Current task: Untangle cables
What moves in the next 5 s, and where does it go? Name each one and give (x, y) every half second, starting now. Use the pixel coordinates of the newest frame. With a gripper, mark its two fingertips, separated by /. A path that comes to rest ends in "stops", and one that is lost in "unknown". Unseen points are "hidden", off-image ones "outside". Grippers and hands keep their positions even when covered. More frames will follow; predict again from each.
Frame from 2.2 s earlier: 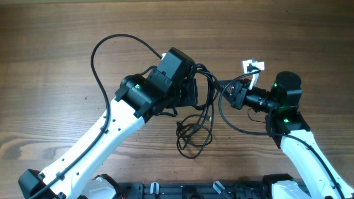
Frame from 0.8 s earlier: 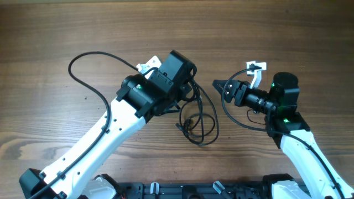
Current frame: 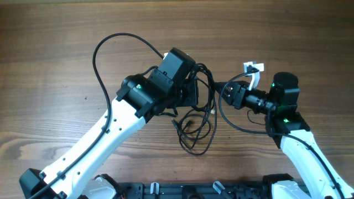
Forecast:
black cable: (196, 108) (198, 106) (199, 105) (200, 104) (200, 101) (193, 106) (196, 104) (200, 103) stops
black cable with silver plug: (196, 116) (197, 114) (198, 114) (200, 112) (201, 110) (193, 112) (195, 111) (198, 111) stops
coiled black cable: (194, 94) (196, 93) (195, 93) (192, 93) (189, 93) (182, 97) (189, 94) (195, 92) (197, 91) stops
robot's left gripper: (193, 94)/(193, 94) (195, 92)/(196, 92) (195, 91)/(195, 91) (186, 87)/(187, 87) (179, 89)/(179, 89) (176, 90)/(176, 90) (193, 94)/(193, 94) (200, 91)/(201, 91) (203, 90)/(203, 90) (206, 91)/(206, 91) (209, 93)/(209, 93)

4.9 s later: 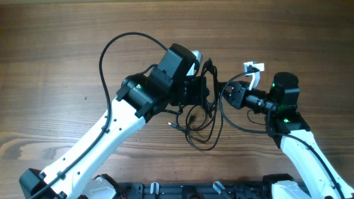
black cable: (202, 102) (201, 102) (200, 102) (199, 102) (198, 102) (197, 103) (191, 103) (182, 102) (181, 103) (180, 102) (178, 101)
black cable with silver plug: (199, 111) (199, 110) (199, 110) (199, 109) (198, 108) (195, 108) (189, 108) (182, 108) (182, 109) (179, 111) (176, 111)
coiled black cable: (199, 91) (196, 92) (193, 94) (188, 96) (183, 97) (179, 99) (169, 100) (160, 101) (157, 103) (155, 103) (154, 101)
robot's left gripper: (207, 93)/(208, 93) (209, 93)/(209, 93) (192, 86)/(192, 86) (189, 85)/(189, 85) (187, 87)/(187, 87) (183, 91)/(183, 91) (170, 98)/(170, 98) (158, 95)/(158, 95) (155, 102)/(155, 102) (147, 103)/(168, 98) (142, 96)/(168, 83)

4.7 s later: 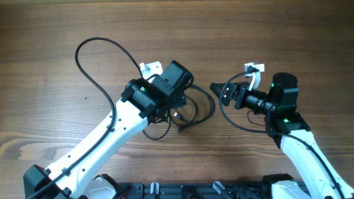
black cable: (179, 102) (177, 101) (176, 99) (176, 99) (176, 99) (176, 99) (176, 99) (176, 100) (174, 98) (172, 91) (183, 81)
black cable with silver plug: (178, 112) (175, 111) (173, 111) stops
coiled black cable: (155, 102) (154, 100) (153, 99) (153, 99) (153, 99) (153, 99) (153, 99) (151, 98) (146, 97) (142, 98) (142, 98)
robot's left gripper: (145, 101)/(175, 94) (123, 94)/(146, 75) (98, 96)/(116, 72) stops
robot's right gripper: (211, 86)/(224, 85) (211, 86)/(224, 86) (196, 94)/(207, 90) (180, 90)/(194, 88) (178, 88)/(198, 87) (158, 94)/(175, 89) (159, 96)/(169, 93) (163, 98)/(163, 97) (161, 94)/(161, 94) (170, 85)/(170, 85) (193, 72)/(193, 72)

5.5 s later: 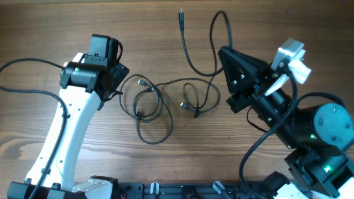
black cable: (206, 64) (235, 47) (270, 59) (285, 77) (300, 88) (304, 88) (308, 88) (313, 88) stops
robot's right gripper: (222, 48)/(222, 48) (247, 31)/(248, 31) (281, 22)/(282, 22) (322, 18)/(323, 18) outside outside outside outside (347, 47)/(347, 65) (230, 50)/(239, 62) (181, 94)/(205, 95)

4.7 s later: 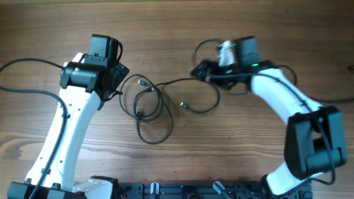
black cable with silver plug: (175, 107) (175, 107) (175, 107) (175, 107) (175, 108) (178, 103) (195, 76) (228, 56) (225, 47) (222, 38) (225, 35)
coiled black cable: (142, 98) (142, 98) (142, 98) (142, 98) (142, 98) (142, 98) (147, 95) (161, 86) (164, 84) (167, 82) (169, 81)
robot's right gripper: (192, 73)/(210, 80) (185, 99)/(208, 95) (191, 115)/(202, 94) (193, 127)/(200, 105) (195, 115)/(195, 114) (195, 92)/(195, 92) (220, 36)/(220, 35) (268, 12)/(269, 12) outside (260, 5)/(260, 4) (254, 13)/(254, 13)

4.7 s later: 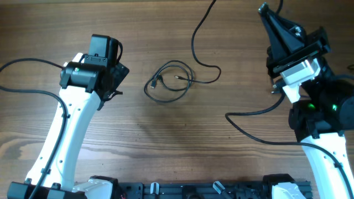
black cable with silver plug: (221, 34) (227, 36) (228, 49) (228, 65) (228, 72) (227, 72) (227, 72) (227, 72) (227, 72) (225, 72) (212, 61)
coiled black cable: (169, 81) (169, 81) (169, 81) (169, 81) (169, 81) (169, 81) (169, 81) (169, 81) (169, 81) (168, 85) (145, 73)
robot's left gripper: (98, 96)/(116, 73) (98, 96)/(116, 73) (98, 96)/(116, 73) (101, 93)/(119, 69) (142, 96)/(170, 99) (163, 87)/(182, 106) (164, 87)/(181, 106) (166, 85)/(181, 105) (172, 91)/(184, 107) (177, 103)/(177, 103) (156, 75)/(156, 76)
robot's right gripper: (264, 15)/(264, 14) (257, 12)/(257, 12) (265, 40)/(266, 40) (258, 47)/(259, 46) (253, 47)/(253, 47) (252, 48)/(252, 47) stops

